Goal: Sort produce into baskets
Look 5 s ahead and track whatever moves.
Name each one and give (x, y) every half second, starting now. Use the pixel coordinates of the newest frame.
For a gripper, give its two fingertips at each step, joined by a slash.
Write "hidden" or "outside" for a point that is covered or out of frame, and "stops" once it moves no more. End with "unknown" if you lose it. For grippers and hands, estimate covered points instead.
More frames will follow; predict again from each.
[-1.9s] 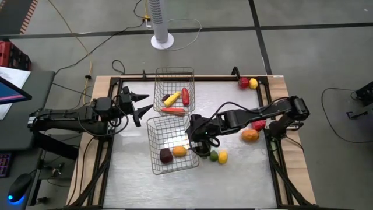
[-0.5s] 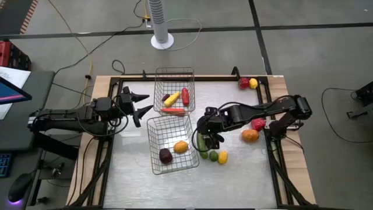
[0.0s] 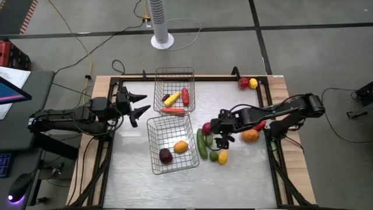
green avocado: (209, 140) (209, 140) (209, 140) (209, 140) (209, 140) (208, 140) (208, 140) (207, 139) (206, 138) hidden (185, 136)
red tomato: (208, 129) (208, 129) (208, 129) (208, 129) (208, 129) (208, 129) (208, 129) (208, 127) (209, 125) (204, 121) hidden
robot's right gripper: (214, 139)/(216, 124) (219, 141)/(222, 127) (215, 142)/(217, 128) (214, 145)/(216, 131) (216, 143)/(218, 130) (215, 150)/(216, 136) (210, 148)/(208, 134) (210, 146)/(208, 133) (210, 143)/(209, 132) (205, 131)/(205, 119) (186, 143)/(184, 130)

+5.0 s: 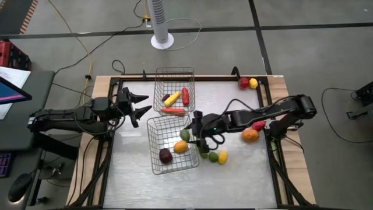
red tomato: hidden hidden hidden (214, 126) (214, 127) hidden hidden hidden (205, 119) (196, 123) (188, 127)
robot's right gripper: (186, 142)/(184, 129) (191, 143)/(189, 127) (186, 147)/(183, 131) (183, 147)/(178, 132) (188, 136)/(187, 120) (210, 132)/(214, 117) (212, 130)/(216, 117) (212, 128)/(216, 116) (201, 126)/(205, 113) (192, 116)/(195, 102) (182, 128)/(183, 113)

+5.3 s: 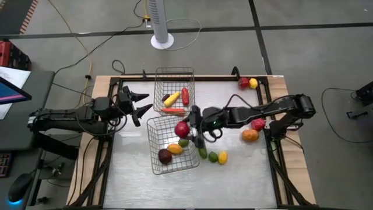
red tomato: (182, 130) (173, 135) (166, 139) stops
green cucumber: (201, 144) (201, 144) (202, 144) (205, 143) (212, 140) (215, 134) (213, 121) (195, 100) (181, 97) (182, 102) (181, 102)
robot's right gripper: (180, 139)/(180, 123) (181, 142)/(180, 126) (202, 135)/(206, 120) (200, 142)/(205, 129) (201, 143)/(205, 131) (207, 138)/(209, 131) (204, 121)/(206, 114) (186, 101)/(189, 93) (174, 96)/(177, 88) (175, 97)/(179, 86) (196, 106)/(200, 95)

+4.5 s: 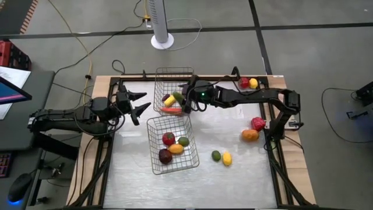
green lime: (216, 156) (216, 156) (216, 156) hidden hidden hidden hidden hidden hidden hidden (181, 145)
robot's right gripper: (175, 97)/(179, 86) (196, 106)/(200, 95) (207, 142)/(209, 131) (209, 152)/(210, 136) (211, 158)/(212, 142) (218, 161)/(218, 145) (217, 156)/(216, 145) (219, 147)/(218, 136) (203, 128)/(205, 118) (187, 135)/(186, 124) (179, 146)/(177, 132)

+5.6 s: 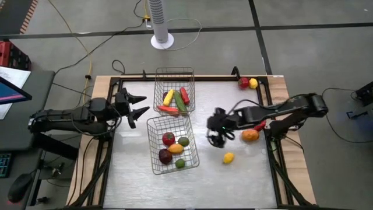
yellow lemon: (228, 157) hidden hidden hidden hidden hidden hidden hidden hidden (186, 152) (186, 152)
robot's right gripper: (206, 137)/(207, 124) (223, 161)/(221, 145) (229, 164)/(225, 149) (230, 163)/(224, 149) (234, 164)/(228, 152) (235, 156)/(231, 148) (203, 143)/(202, 133) (183, 143)/(182, 133) (183, 145)/(181, 131) (223, 128)/(226, 114) (243, 140)/(248, 126)

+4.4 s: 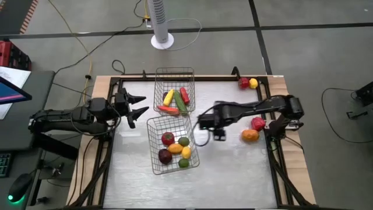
orange-brown potato: (250, 135) (250, 135) (253, 134) (252, 134) hidden (184, 103) (184, 98) (178, 85) stops
red apple: (244, 83) (244, 83) (244, 83) (244, 83) (244, 83) (244, 83) (244, 83) (244, 83) (247, 88) (250, 94) (253, 100)
robot's right gripper: (217, 129)/(217, 114) (241, 139)/(246, 125) (253, 140)/(255, 127) (245, 135)/(246, 124) (201, 126)/(204, 113) (179, 105)/(182, 91) (204, 83)/(210, 70) (232, 80)/(240, 71) (239, 80)/(248, 72) (238, 90)/(247, 83) (243, 90)/(251, 83)

